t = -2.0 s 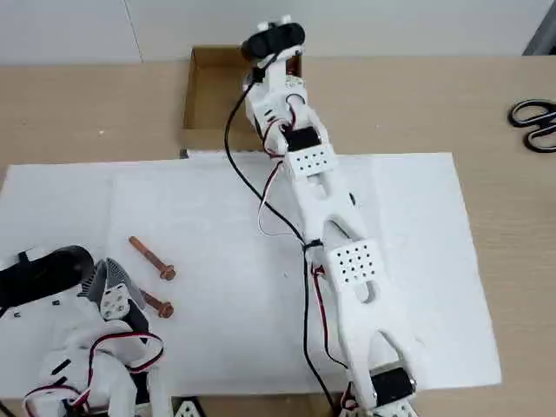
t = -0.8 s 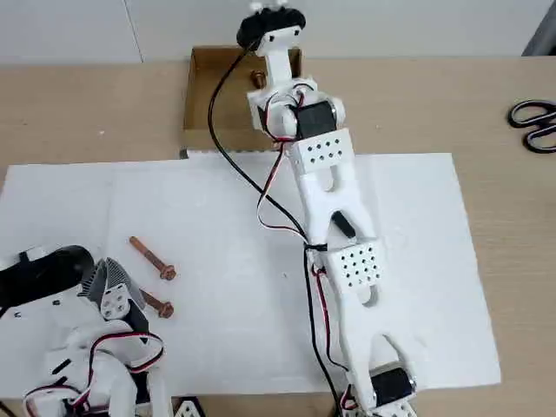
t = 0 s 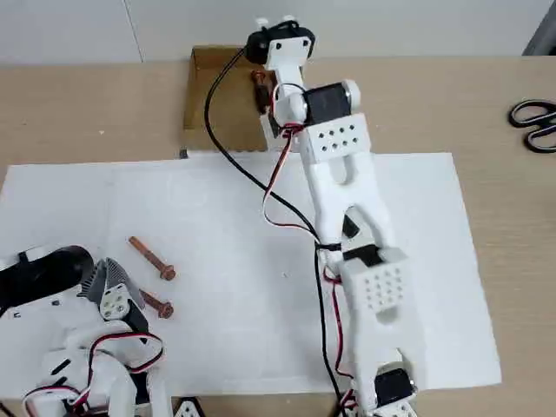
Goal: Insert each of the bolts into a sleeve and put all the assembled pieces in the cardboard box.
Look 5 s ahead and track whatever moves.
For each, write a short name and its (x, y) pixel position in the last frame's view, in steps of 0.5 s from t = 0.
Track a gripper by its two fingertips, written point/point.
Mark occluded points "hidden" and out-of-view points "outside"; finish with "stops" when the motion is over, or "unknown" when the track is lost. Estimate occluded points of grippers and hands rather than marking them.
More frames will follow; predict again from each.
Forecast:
black sleeve: (346, 224) hidden (346, 224) (346, 224) (346, 224) (347, 224) (352, 224) (356, 218) (386, 240) (432, 274) (432, 281)
left gripper: (102, 261)/(109, 259) (102, 261)/(109, 259) (101, 260)/(109, 259) (99, 259)/(107, 257) (97, 258)/(105, 256) (97, 257)/(105, 256) (97, 258)/(105, 256) (102, 256)/(110, 254) (134, 237)/(143, 235) (130, 243)/(151, 243) (115, 267)/(127, 283)
right gripper: (278, 148)/(305, 141) (301, 207)/(327, 187) (325, 222)/(347, 199) (337, 227)/(357, 203) (340, 233)/(358, 211) (342, 232)/(357, 215) (346, 231)/(359, 217) (350, 223)/(363, 210) (380, 242)/(394, 231) (423, 275)/(439, 267) (422, 282)/(438, 274)

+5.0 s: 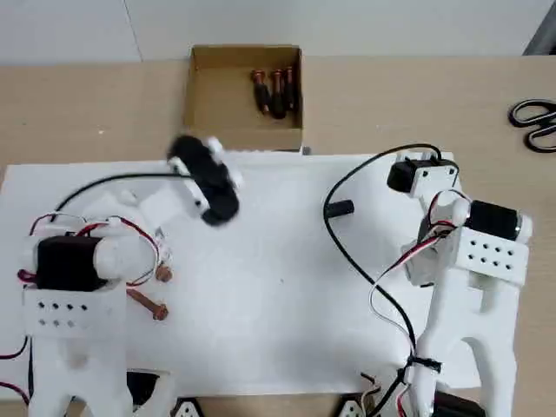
black sleeve: (432, 281) (431, 282) (431, 282) (430, 283) (428, 287) stops
left gripper: (115, 267)/(127, 283) (116, 270)/(127, 288) (117, 274)/(126, 293) (120, 280)/(129, 303) (118, 285)/(127, 313) (117, 285)/(128, 315) (117, 280)/(127, 309) (118, 283)/(129, 313) (121, 289)/(135, 320) (121, 282)/(132, 312) (122, 278)/(136, 308)

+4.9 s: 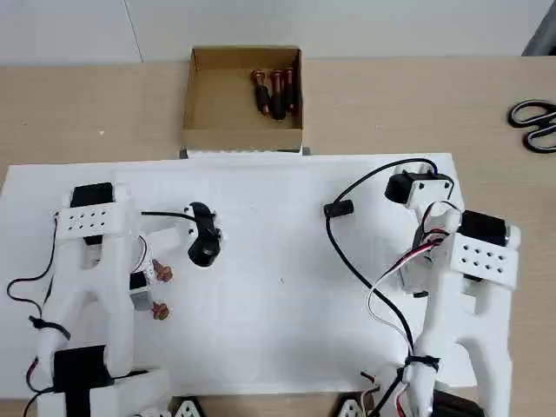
copper bolt: (148, 302) (148, 302) (148, 302) (151, 303) (157, 304) (162, 305) (162, 301) (162, 296) (162, 294) hidden hidden
left gripper: (121, 277)/(135, 306) (128, 281)/(142, 315) (133, 290)/(147, 321) (141, 294)/(152, 321) (150, 297)/(156, 316) (159, 300)/(161, 312) (159, 296)/(161, 308) (159, 292)/(161, 304) (167, 265)/(170, 277) (173, 227)/(180, 238) (159, 224)/(170, 230)
right gripper: (416, 291)/(433, 283) (417, 288)/(434, 281) (417, 288)/(434, 281) (417, 288)/(434, 281) (417, 288)/(434, 281) (417, 288)/(434, 281) (416, 288)/(433, 280) (415, 288)/(432, 280) (408, 284)/(426, 278) (392, 273)/(411, 268) (376, 256)/(395, 251)

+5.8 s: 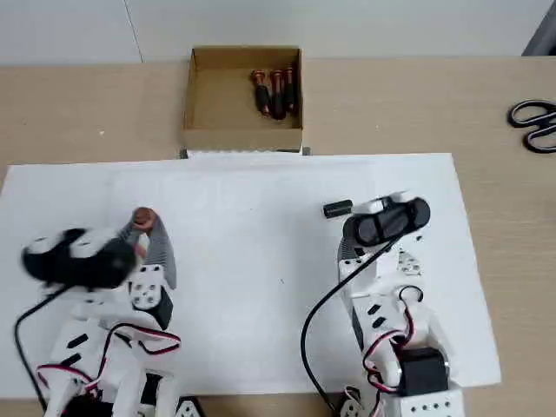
copper bolt: (142, 235) (166, 221) (190, 208) (224, 213) (245, 228) (252, 238) (253, 240) (254, 238) (255, 239) (258, 245) (266, 267)
black sleeve: (360, 226) (326, 236) (292, 247) (271, 256) (271, 260) (276, 259) (275, 259) (274, 261) (273, 266) (272, 269) hidden
left gripper: (136, 219)/(155, 217) (154, 209)/(172, 205) (173, 199)/(189, 193) (205, 204)/(222, 198) (228, 218)/(246, 212) (236, 224)/(253, 221) (237, 223)/(255, 220) (237, 221)/(255, 218) (240, 224)/(257, 221) (243, 230)/(260, 228) (253, 252)/(268, 251)
right gripper: (349, 228)/(369, 223) (316, 240)/(336, 233) (283, 252)/(302, 242) (261, 263)/(280, 251) (262, 267)/(281, 254) (267, 266)/(286, 253) (265, 266)/(284, 253) (265, 268)/(284, 255) (263, 272)/(282, 259) stops

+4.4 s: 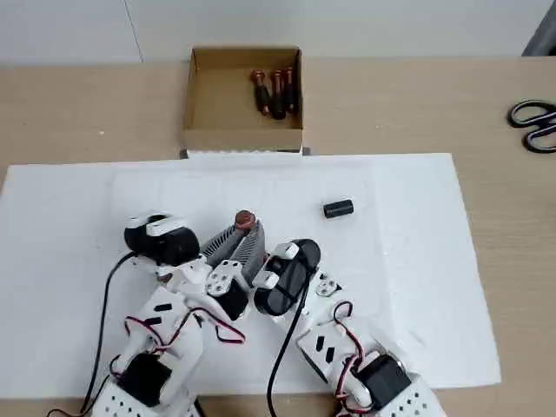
copper bolt: (256, 241) (264, 262) (267, 273) (268, 276) (280, 274) (301, 254) (333, 219) (342, 181) hidden hidden hidden
black sleeve: (272, 269) hidden hidden hidden hidden hidden (333, 222) (343, 184) hidden hidden hidden
left gripper: (242, 226)/(258, 223) (251, 248)/(267, 246) (253, 258)/(268, 259) (254, 262)/(273, 270) (246, 252)/(273, 287) (190, 231)/(210, 253) (119, 212)/(130, 210) (118, 230)/(126, 228) (120, 234)/(128, 232) (121, 236)/(129, 234) (122, 240)/(131, 238)
right gripper: (262, 275)/(281, 262) (262, 275)/(281, 262) (260, 278)/(279, 265) (259, 279)/(278, 266) (266, 277)/(285, 264) (289, 253)/(309, 243) (318, 214)/(340, 209) (322, 157)/(345, 153) (296, 79)/(317, 73) (266, 59)/(285, 54) (246, 65)/(282, 58)

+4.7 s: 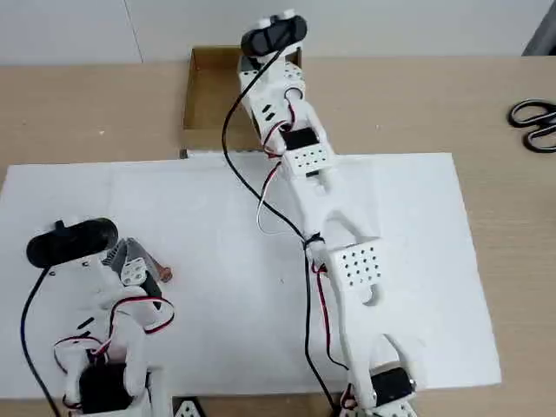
right gripper: (249, 68)/(268, 63) (243, 63)/(291, 54) (266, 42)/(314, 32) (292, 84)/(338, 77) (307, 111)/(350, 108) (306, 112)/(345, 121) (330, 153)/(362, 170) (333, 182)/(359, 206) (331, 194)/(349, 219) (335, 196)/(348, 219) (341, 196)/(351, 216)

